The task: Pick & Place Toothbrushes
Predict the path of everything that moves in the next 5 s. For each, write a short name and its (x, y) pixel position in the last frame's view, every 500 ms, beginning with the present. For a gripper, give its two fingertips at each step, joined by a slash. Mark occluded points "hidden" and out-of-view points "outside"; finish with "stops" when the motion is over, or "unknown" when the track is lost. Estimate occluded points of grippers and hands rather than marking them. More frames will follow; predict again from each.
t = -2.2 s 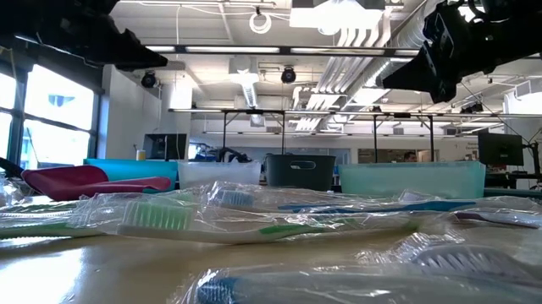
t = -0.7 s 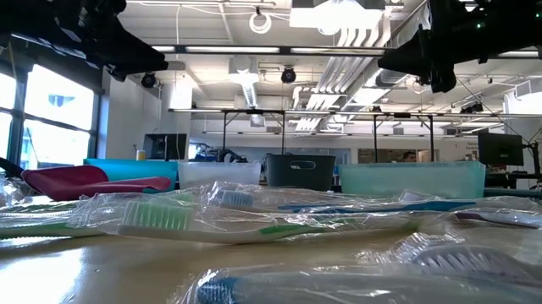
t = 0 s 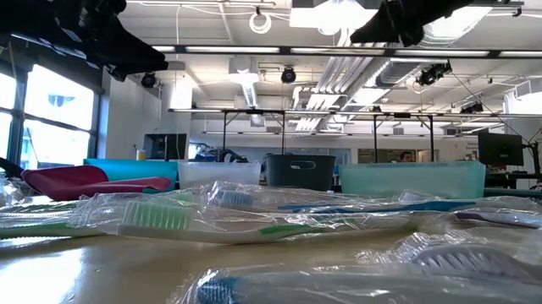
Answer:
robot's left gripper: (168, 65)/(165, 59) (168, 65)/(165, 59) (169, 66)/(166, 60) (169, 66)/(166, 60) (168, 67)/(166, 61) (166, 73)/(163, 68) (166, 74)/(163, 69) stops
robot's right gripper: (350, 41)/(350, 41) (323, 66)/(323, 67) (317, 82)/(317, 82) (316, 118)/(316, 119) (316, 136)/(311, 143) (316, 184)/(312, 185) (326, 192)/(323, 194) (338, 215)/(334, 213) (331, 217)/(328, 214) (332, 218)/(330, 216) (332, 217)/(331, 217)

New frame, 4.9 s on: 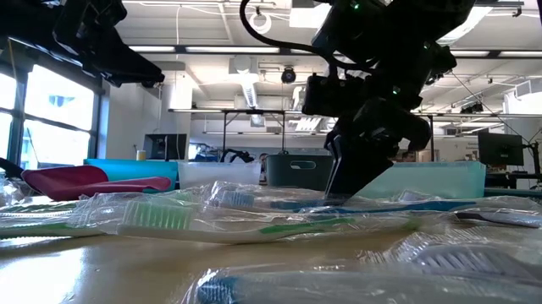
wrapped blue and white toothbrush: (332, 205) (312, 138) (286, 51) (279, 18) (275, 14) (272, 17) (272, 19) (272, 22) stops
robot's left gripper: (164, 78)/(161, 73) (171, 59)/(169, 51) (174, 38)/(172, 29) (176, 24)/(174, 14) (197, 3)/outside outside outside outside outside outside outside
robot's right gripper: (331, 217)/(331, 217) (323, 152)/(322, 152) (308, 60)/(308, 60) (283, 16)/(283, 16) (273, 21)/(273, 21) (271, 23)/(271, 23) (272, 24)/(272, 24) (272, 25)/(272, 26) (273, 29)/(273, 30) stops

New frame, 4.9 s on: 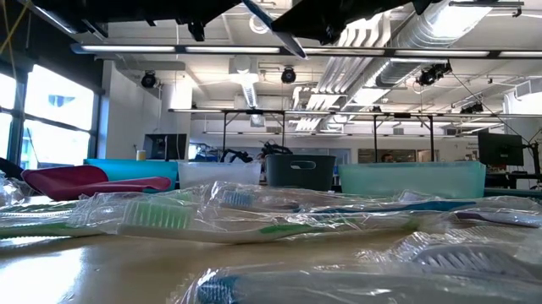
wrapped blue and white toothbrush: (273, 23) (269, 30) (253, 42) (224, 44) (208, 55) (195, 69) (172, 84) (155, 108) (138, 129) (120, 142) (119, 144)
robot's left gripper: outside outside (237, 15)/(238, 15) (217, 24)/(217, 24) (200, 34)/(201, 34) (187, 49)/(188, 49) (178, 67)/(179, 67) (158, 93)/(158, 93) (138, 131)/(138, 131) (126, 135)/(127, 136) (125, 129)/(135, 134)
robot's right gripper: (273, 28)/(274, 31) (284, 26)/(285, 37) (325, 17)/(325, 30) (347, 59)/(347, 64) (345, 61)/(345, 62) (341, 70)/(341, 70) (325, 100)/(325, 100) (320, 101)/(320, 101) (318, 98)/(318, 98) stops

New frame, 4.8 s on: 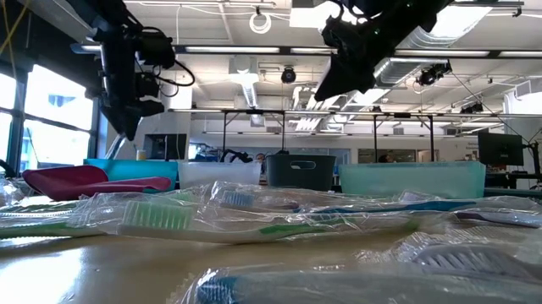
robot's left gripper: (122, 134)/(129, 137) (151, 126)/(162, 129) (154, 125)/(164, 128) (167, 119)/(169, 119) (178, 105)/(178, 105) (187, 75)/(187, 75) (191, 61)/(191, 61) (188, 64)/(188, 64) (186, 71)/(186, 71) stops
robot's right gripper: (316, 99)/(316, 99) (316, 99)/(316, 100) (316, 100)/(316, 100) (316, 100)/(316, 100) (316, 99)/(316, 99) (316, 98)/(316, 98) (324, 94)/(324, 94) (342, 91)/(342, 91) (350, 66)/(350, 66) (361, 63)/(361, 63) (380, 88)/(380, 88)

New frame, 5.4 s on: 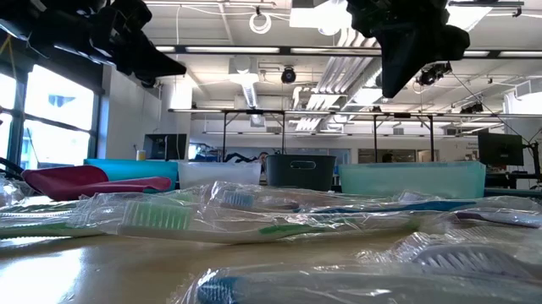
wrapped purple toothbrush: (479, 217) (479, 217) (479, 217) (479, 217) (479, 217) (483, 213) (457, 184) (426, 160) (385, 143) (360, 109) (348, 82)
wrapped blue toothbrush: (396, 208) (396, 208) (396, 208) (396, 208) (396, 208) (421, 207) (409, 191) (410, 187) (432, 200) (440, 205) (440, 205)
wrapped green toothbrush: (503, 206) (503, 206) (503, 206) (503, 206) (503, 206) (513, 203) (521, 201) (517, 203) (497, 213) (489, 217) (489, 217)
robot's right gripper: (389, 98)/(389, 98) (395, 128)/(411, 130) (402, 164)/(424, 163) (407, 193)/(429, 191) (403, 211)/(423, 210) (415, 212)/(418, 211) (389, 175)/(391, 175) (358, 127)/(360, 127) (338, 105)/(339, 106) (329, 71)/(330, 72) (315, 51)/(316, 52)

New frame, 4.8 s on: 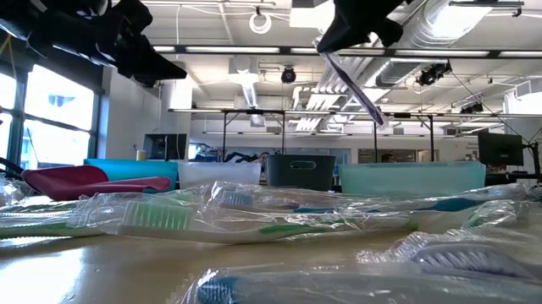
wrapped purple toothbrush: (351, 84) (345, 80) (337, 77) (328, 71) (310, 59) (287, 44) stops
robot's left gripper: (186, 75)/(186, 75) (189, 74)/(189, 74) (204, 50)/(204, 50) (210, 65)/(210, 60) (218, 46)/(217, 38) (235, 58)/(234, 50) (270, 51)/(269, 44) (287, 42)/(286, 37) (288, 43)/(288, 37) (288, 39)/(288, 32) (293, 41)/(293, 35)
robot's right gripper: (320, 51)/(321, 52) (313, 48)/(314, 49) (311, 49)/(311, 50) (306, 40)/(306, 41) (282, 11)/(282, 12) outside stops

